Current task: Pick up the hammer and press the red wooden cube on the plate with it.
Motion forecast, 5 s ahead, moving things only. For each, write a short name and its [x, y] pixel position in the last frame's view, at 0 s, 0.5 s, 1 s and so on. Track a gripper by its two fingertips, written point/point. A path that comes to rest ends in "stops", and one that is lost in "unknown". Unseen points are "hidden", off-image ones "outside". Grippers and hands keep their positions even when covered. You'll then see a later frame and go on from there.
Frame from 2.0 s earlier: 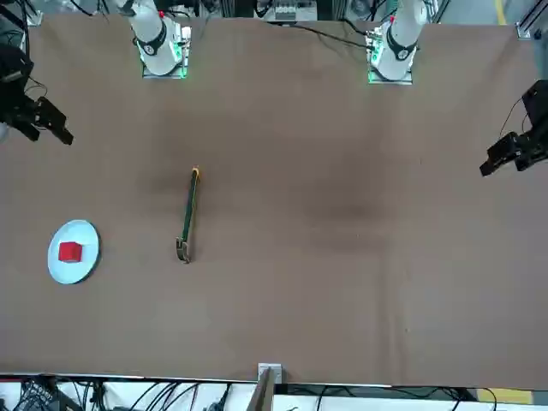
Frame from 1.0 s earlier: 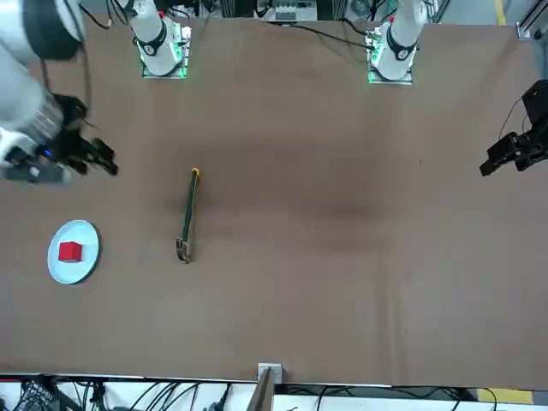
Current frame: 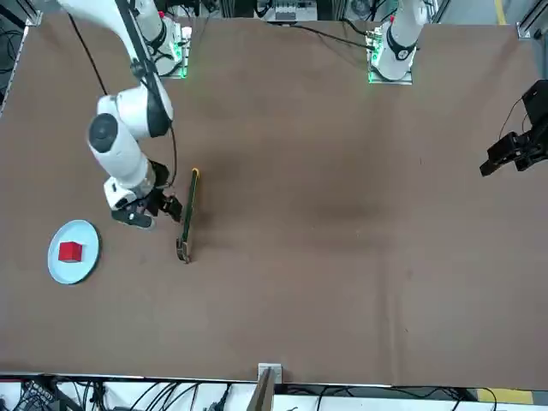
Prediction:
green-handled claw hammer: [188, 219] [188, 219] [188, 219] [188, 219] [187, 222] [133, 223] [68, 221] [53, 218] [68, 218] [59, 215] [48, 207]
left gripper: [178, 220]/[156, 215] [191, 225]/[170, 220] [198, 229]/[177, 223] [194, 229]/[182, 225] [190, 231]/[181, 229] [137, 234]/[127, 231] [77, 230]/[66, 226] [62, 229]/[51, 225] [76, 230]/[65, 226] [69, 226]/[58, 222] [59, 219]/[48, 216]

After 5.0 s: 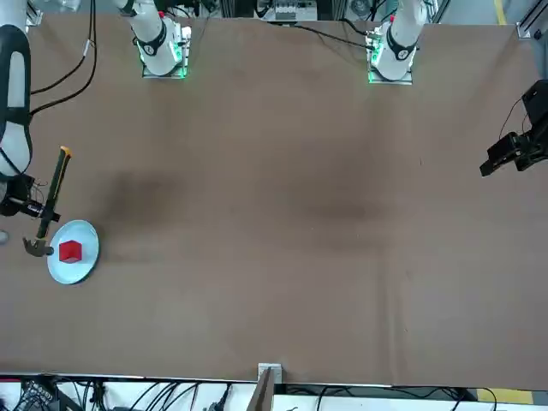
green-handled claw hammer: [48, 207] [62, 207] [61, 212] [63, 212] [68, 214] [62, 212] [67, 196] [128, 202] [162, 209] [181, 210] [187, 214]
left gripper: [59, 219]/[48, 216] [71, 218]/[60, 215] [70, 223]/[59, 219] [72, 223]/[61, 219] [76, 224]/[65, 221] [72, 223]/[61, 219] [78, 210]/[66, 206] [137, 215]/[126, 213] [169, 221]/[159, 219] [187, 221]/[178, 220] [193, 223]/[185, 221]

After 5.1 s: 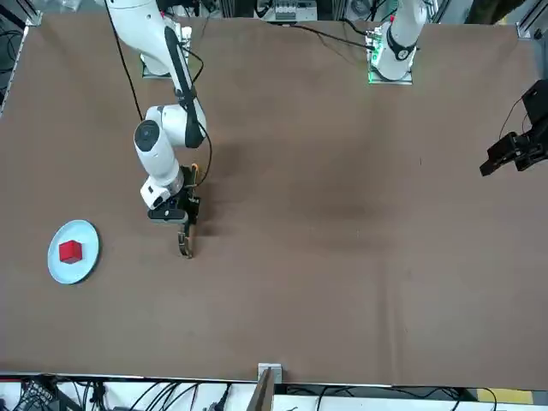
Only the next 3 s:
left gripper: [194, 223]/[186, 222] [200, 221]/[180, 219] [196, 215]/[173, 213] [174, 206]/[148, 205] [148, 200]/[120, 198] [115, 193]/[84, 189] [81, 174]/[48, 169]

